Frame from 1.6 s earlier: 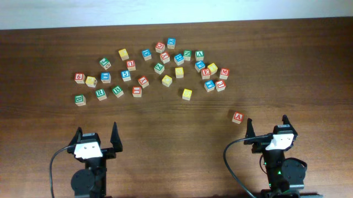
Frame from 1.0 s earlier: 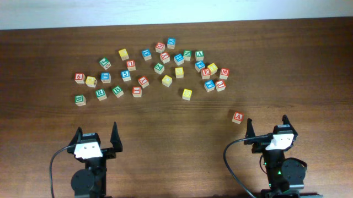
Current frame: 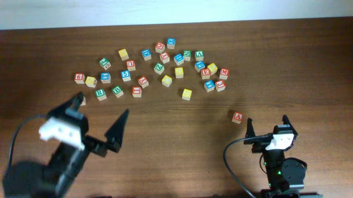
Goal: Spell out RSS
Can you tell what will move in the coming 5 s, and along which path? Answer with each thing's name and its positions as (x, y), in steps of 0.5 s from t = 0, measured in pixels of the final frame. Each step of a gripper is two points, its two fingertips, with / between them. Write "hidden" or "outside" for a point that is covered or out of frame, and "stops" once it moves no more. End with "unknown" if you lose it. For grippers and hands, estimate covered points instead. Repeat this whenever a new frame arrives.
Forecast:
green R block: (101, 95) (101, 95) (101, 95) (101, 95) (101, 95) hidden hidden hidden hidden hidden (159, 121)
robot's left gripper: (90, 94)/(128, 110) (99, 110)/(125, 102) (85, 97)/(108, 84) (93, 95)/(107, 88) (96, 94)/(104, 90) (98, 95)/(103, 92) (155, 117)/(160, 116) (158, 119)/(166, 119) (156, 118)/(162, 117) (156, 118)/(161, 118) (127, 90)/(154, 81)

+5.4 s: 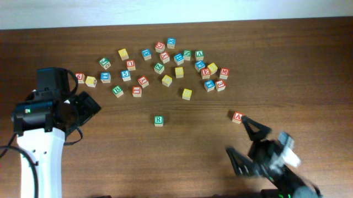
yellow S block: (187, 95) (187, 95) (187, 95) (188, 95) (189, 95) (197, 104) hidden hidden hidden (174, 120) (174, 120)
robot's right gripper: (223, 143)/(238, 120) (206, 73)/(226, 60) (182, 92)/(204, 97) (183, 94)/(196, 97) (185, 95)/(194, 97) (193, 104)/(197, 105) (171, 118)/(175, 117) (171, 120)/(177, 120) (168, 123)/(179, 124) (194, 70)/(222, 77) (290, 66)/(317, 86)

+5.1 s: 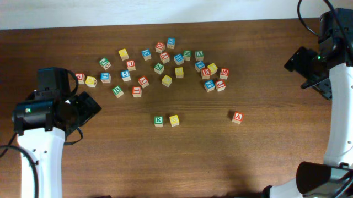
robot's left gripper: (69, 130)/(94, 108) (104, 107)/(124, 88) (102, 112)/(130, 99) (67, 135)/(92, 113) (69, 137)/(94, 114) stops
robot's right gripper: (290, 66)/(317, 86) (289, 67)/(316, 86) (289, 67)/(316, 86) (289, 67)/(316, 86) (252, 64)/(277, 80) (173, 65)/(194, 67) (178, 73)/(191, 73) (181, 76)/(184, 76) (203, 95)/(207, 95) (185, 118)/(189, 117) (180, 123)/(192, 121)

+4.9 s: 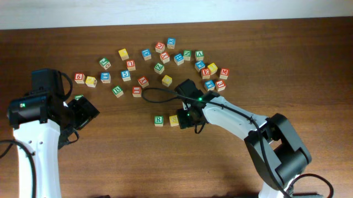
yellow S block: hidden (189, 119) (189, 119) (189, 119) (187, 119) (185, 119) (181, 120) stops
robot's left gripper: (70, 137)/(94, 114) (70, 136)/(94, 114) (93, 119)/(104, 112) (147, 126)/(147, 126) (157, 126)/(157, 126) (155, 119)/(155, 119) (158, 121)/(158, 121) (156, 116)/(156, 116) (162, 118)/(162, 118) (146, 126)/(146, 126) (160, 123)/(160, 123)
robot's right gripper: (181, 123)/(191, 121) (193, 103)/(208, 103) (211, 118)/(213, 118) (202, 119)/(202, 119) (191, 121)/(191, 121) (192, 115)/(192, 115) (187, 118)/(187, 118) (187, 118)/(187, 118) (187, 118)/(187, 118) (187, 119)/(187, 119) (187, 123)/(187, 123)

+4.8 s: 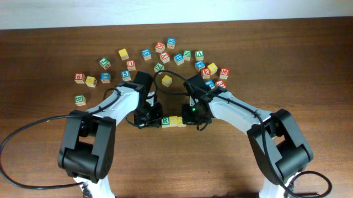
robot's left gripper: (160, 126)/(160, 126) (160, 124)/(160, 124) (158, 125)/(158, 125) (145, 123)/(145, 123) (145, 123)/(145, 123) (145, 123)/(145, 123) (159, 124)/(159, 124) stops
robot's right gripper: (187, 122)/(187, 122) (188, 123)/(188, 123) (191, 130)/(192, 130) (185, 128)/(186, 128) (184, 128)/(184, 128) (193, 136)/(193, 136) (188, 119)/(188, 119) (190, 124)/(191, 124) (183, 111)/(183, 111) (183, 114)/(183, 114) (190, 124)/(191, 124)

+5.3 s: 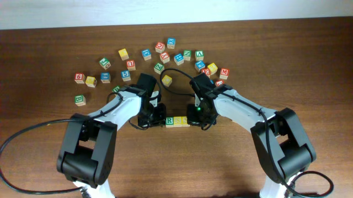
robot's left gripper: (164, 124)/(164, 124) (152, 127)/(152, 127) (96, 146)/(127, 137) (96, 146)/(127, 137) (96, 146)/(127, 137) (96, 146)/(127, 137) (96, 146)/(127, 137) (96, 146)/(127, 137) (92, 132)/(123, 127) (97, 119)/(127, 123) (89, 126)/(119, 125)
robot's right gripper: (192, 124)/(192, 124) (206, 125)/(206, 125) (225, 154)/(255, 147) (246, 136)/(279, 141) (239, 122)/(266, 117) (243, 117)/(271, 111) (249, 118)/(279, 117) stops

